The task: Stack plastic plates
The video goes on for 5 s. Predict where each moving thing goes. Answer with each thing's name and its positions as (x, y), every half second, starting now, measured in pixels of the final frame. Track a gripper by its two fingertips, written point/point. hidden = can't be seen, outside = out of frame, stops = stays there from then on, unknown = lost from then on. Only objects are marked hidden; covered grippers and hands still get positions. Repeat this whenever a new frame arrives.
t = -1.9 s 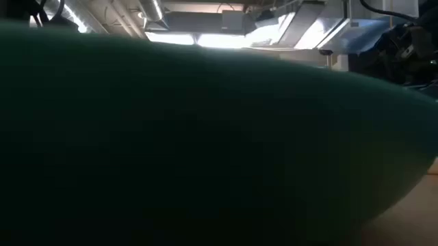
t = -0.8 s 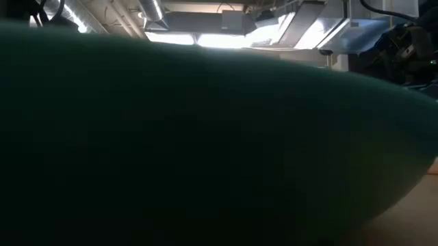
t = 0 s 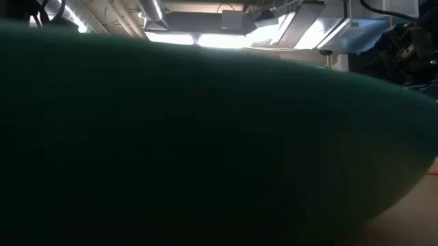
green plate: (192, 137) (192, 137) (192, 137) (192, 137) (192, 137) (192, 137) (192, 137) (193, 135) (202, 128) (219, 122) (214, 107)
robot's left gripper: (120, 73)/(121, 72) (120, 54)/(120, 53) (122, 49)/(122, 49) (137, 38)/(137, 37) (178, 17)/(178, 16) (214, 52)/(215, 43) (206, 116)/(207, 110) (194, 154)/(193, 152) (196, 152)/(196, 149) (195, 152)/(195, 150) (196, 141)/(196, 141)
robot's right gripper: (341, 81)/(341, 81) (338, 68)/(338, 68) (342, 30)/(342, 30) (339, 25)/(339, 26) (342, 19)/(342, 19) (342, 19)/(342, 19) (342, 20)/(342, 20) (341, 22)/(340, 22) stops

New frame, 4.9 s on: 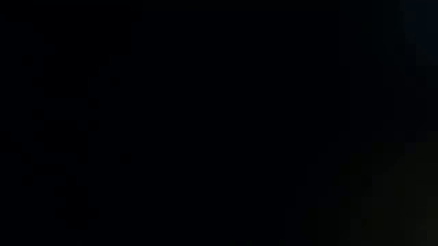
green plate: (219, 120) (195, 55) (204, 90) (212, 126) (217, 141) (218, 145) stops
robot's left gripper: (195, 149)/(195, 148) (212, 83)/(212, 82) (213, 80)/(214, 80) (195, 110)/(196, 110) (189, 117)/(190, 117) (197, 118)/(201, 117) (222, 105)/(226, 103) (243, 130)/(249, 130) (245, 140)/(250, 142) (240, 148)/(245, 150) (236, 155)/(239, 156)

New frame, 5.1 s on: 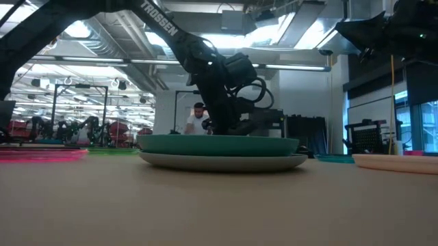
opaque magenta plate: hidden hidden (238, 126) (234, 111) hidden hidden hidden hidden hidden hidden hidden
robot's left gripper: (237, 155)/(239, 156) (238, 152)/(239, 152) (254, 130)/(255, 130) (253, 96)/(254, 96) (240, 90)/(240, 90) (229, 122)/(229, 122) (232, 126)/(232, 127) (281, 80)/(287, 76) (291, 65)/(298, 61) (229, 4)/outside outside
robot's right gripper: (338, 27)/(338, 28) (338, 28)/(337, 28) (337, 28)/(337, 28) (337, 28)/(337, 28) (337, 28)/(337, 28) (337, 28)/(337, 28) (337, 28)/(337, 28) (337, 28)/(337, 29) (337, 24)/(337, 24) (309, 20)/(309, 20) outside

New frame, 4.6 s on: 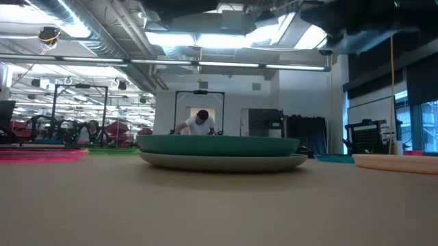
dark blue-gray plate: hidden hidden hidden hidden hidden hidden hidden hidden (424, 77) (347, 59) (240, 54)
robot's left gripper: (217, 4)/outside outside outside outside outside outside outside outside outside stops
robot's right gripper: (301, 14)/(301, 14) outside (376, 18)/(376, 19) outside/(432, 96) outside outside outside outside (437, 108)/(437, 108) (339, 84)/(339, 84) (267, 71)/(267, 71)

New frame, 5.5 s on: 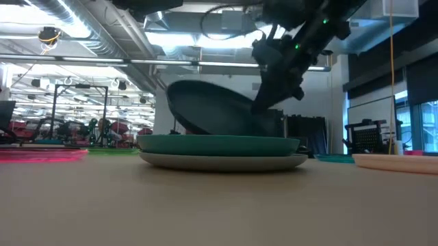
dark blue-gray plate: (224, 114) (225, 120) (223, 137) (223, 137) (223, 137) (223, 137) (223, 137) (223, 137) (224, 136) (228, 136) (231, 135)
peach plate: (411, 164) (411, 164) (411, 164) (411, 164) (411, 164) (403, 163) (373, 154) (315, 125) (264, 104) (253, 119) (241, 131)
robot's left gripper: (183, 1)/outside (183, 1)/outside (183, 1)/outside (183, 3)/outside (182, 6)/outside (183, 9)/(182, 3) stops
robot's right gripper: (255, 112)/(255, 112) (254, 124)/(255, 124) (253, 121)/(257, 123) (302, 110)/(303, 111) (362, 147)/(365, 145) (380, 174)/(381, 171) (367, 162)/(367, 161) (310, 109)/(310, 109) (249, 70)/(249, 70) (241, 100)/(241, 100) (246, 105)/(244, 110)

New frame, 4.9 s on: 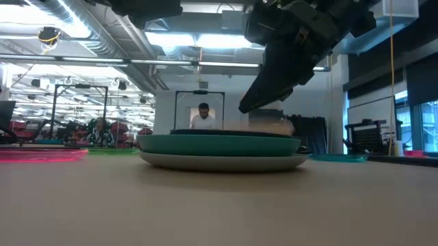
peach plate: (244, 131) (231, 133) stops
translucent pink plate: (37, 156) (37, 156) (37, 156) (37, 156) (37, 156) (37, 156) (45, 149) (111, 114) (182, 87) (218, 99) (220, 111)
robot's left gripper: (182, 10)/(180, 4) (181, 21)/(179, 15) (136, 80)/(134, 75) (65, 119)/(65, 119) (56, 146)/(57, 151) (54, 155)/(55, 159) (52, 152)/(52, 153) (106, 102)/(106, 102) (184, 56)/(184, 56) (213, 83)/(213, 83) (213, 98)/(213, 98)
robot's right gripper: (242, 108)/(242, 111) (259, 15)/(250, 26) outside outside outside outside stops

